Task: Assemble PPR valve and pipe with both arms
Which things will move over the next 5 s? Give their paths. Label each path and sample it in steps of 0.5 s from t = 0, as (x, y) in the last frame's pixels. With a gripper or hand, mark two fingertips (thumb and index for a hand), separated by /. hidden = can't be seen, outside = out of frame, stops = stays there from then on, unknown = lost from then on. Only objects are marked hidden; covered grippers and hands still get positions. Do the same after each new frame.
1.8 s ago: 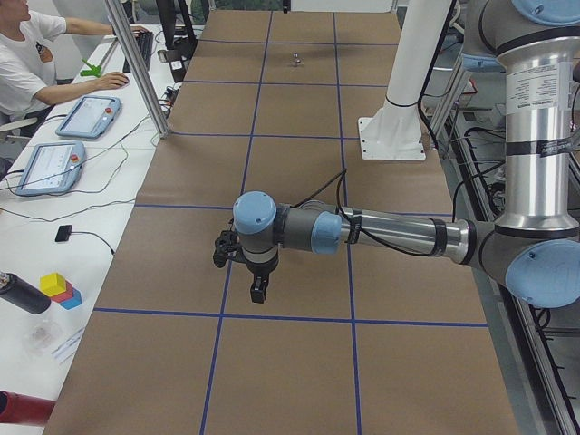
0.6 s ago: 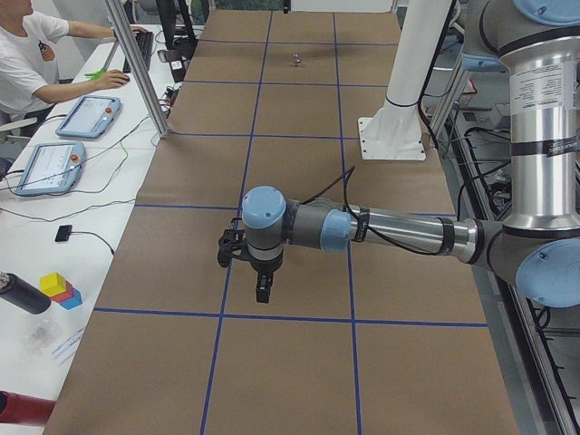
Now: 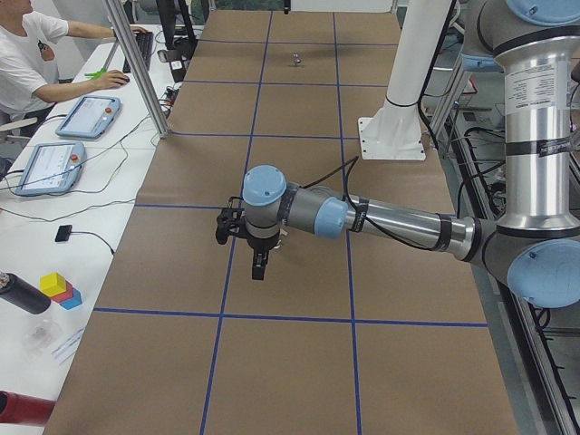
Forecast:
white PPR valve: (276, 237) (276, 237) (276, 237) (276, 237) (276, 237) (277, 235) (281, 227) (277, 201) (269, 168) (267, 152) (265, 135)
robot's left gripper: (259, 276)/(265, 246) (260, 242)/(263, 217) (269, 232)/(272, 210) (272, 235)/(275, 215) (272, 240)/(275, 220) (272, 239)/(273, 225) (274, 235)/(274, 226) (273, 205)/(273, 196) (269, 155)/(268, 148) (265, 122)/(265, 116) (260, 118)/(259, 113)

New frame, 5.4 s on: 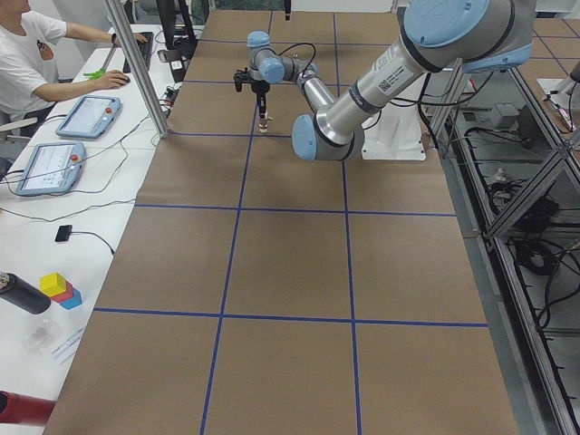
hand on the right: (136, 43)/(147, 41) (136, 43)/(147, 41) (136, 43)/(147, 41) (132, 45)/(142, 44) (125, 51)/(133, 51) (119, 56)/(125, 57) stops
robot's left gripper: (263, 118)/(262, 113) (264, 121)/(263, 116) (263, 123)/(263, 118) (263, 124)/(262, 118) (261, 122)/(261, 110) (268, 141)/(269, 126) (267, 178)/(272, 160) (266, 184)/(272, 166) stops
robot's right gripper: (287, 19)/(286, 11) (287, 19)/(286, 11) (287, 19)/(286, 11) (286, 19)/(286, 11) (286, 19)/(285, 12) (286, 34)/(286, 28) (295, 51)/(295, 44) (296, 56)/(296, 49) stops

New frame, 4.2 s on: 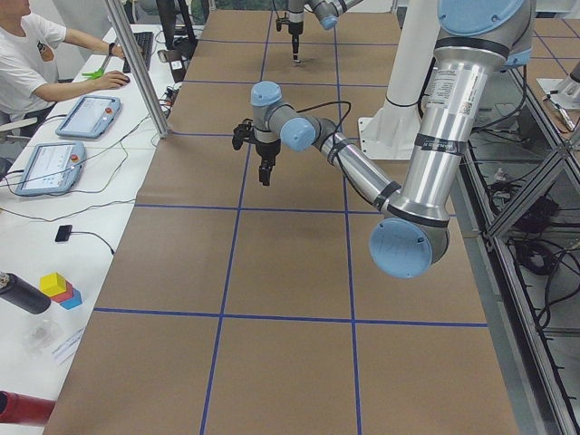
small metal pipe fitting: (296, 60) (296, 60) (296, 60) (296, 60) (285, 62) (273, 64) (264, 78) (256, 92) (251, 101) hidden hidden
hand on the right: (121, 57)/(126, 59) (121, 57)/(126, 59) (121, 57)/(126, 59) (121, 57)/(126, 59) (94, 62)/(99, 65) (64, 67)/(68, 72) outside outside outside outside outside
robot's left gripper: (266, 185)/(272, 166) (266, 185)/(272, 167) (267, 186)/(272, 167) (267, 185)/(272, 166) (267, 185)/(272, 166) (267, 188)/(273, 169) (266, 199)/(273, 180) (265, 205)/(273, 185) stops
robot's right gripper: (294, 58)/(294, 52) (295, 59)/(294, 52) (295, 59)/(295, 53) (296, 58)/(295, 56) (292, 56)/(292, 54) (272, 62)/(273, 59) (254, 79)/(256, 76) (250, 99)/(252, 96) (251, 105)/(254, 102) (257, 110)/(259, 107) (258, 112)/(261, 108)

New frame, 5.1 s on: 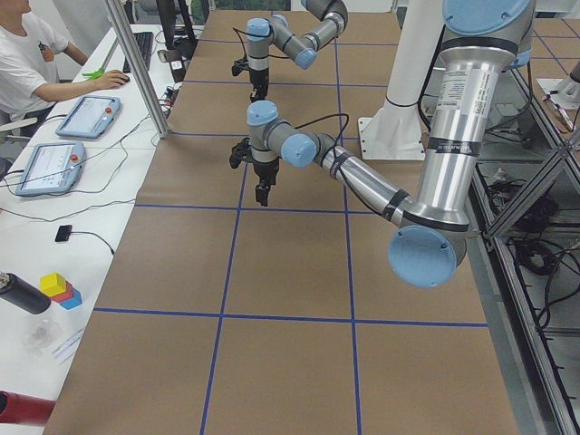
hand on the left: (121, 86)/(129, 82) (120, 86)/(128, 81) (118, 86)/(127, 81) (99, 86)/(105, 85) (81, 86)/(83, 90) (71, 86)/(73, 92) (73, 85)/(75, 92) (79, 83)/(83, 90) (91, 81)/(96, 88) (99, 81)/(104, 89) (99, 81)/(105, 89)
hand on the right: outside outside outside outside outside outside outside outside (58, 48)/(59, 50) (40, 11)/(36, 5) (41, 10)/(37, 5)

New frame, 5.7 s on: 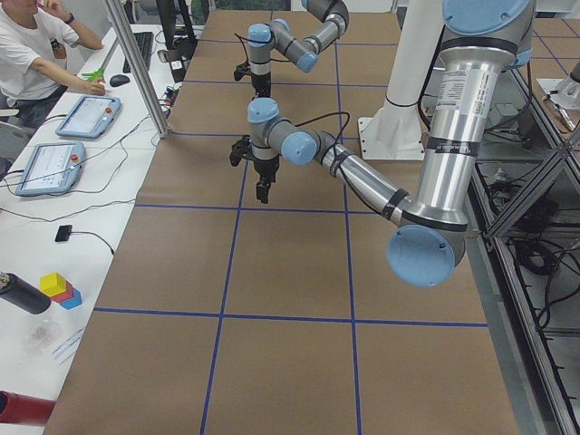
robot's left gripper: (265, 202)/(272, 183) (265, 202)/(272, 183) (263, 202)/(271, 182) (257, 208)/(265, 188) (252, 234)/(264, 212) (249, 264)/(262, 237) (252, 275)/(264, 248) (256, 280)/(265, 252) (257, 282)/(265, 253) (257, 281)/(265, 252) (255, 276)/(263, 247)
robot's right gripper: (260, 116)/(264, 109) (258, 114)/(265, 105) (258, 90)/(265, 82) (257, 64)/(260, 54) (261, 41)/(262, 32) (266, 22)/(266, 14) (271, 17)/(271, 10) (271, 16)/(271, 9) (269, 14)/(269, 6) stops

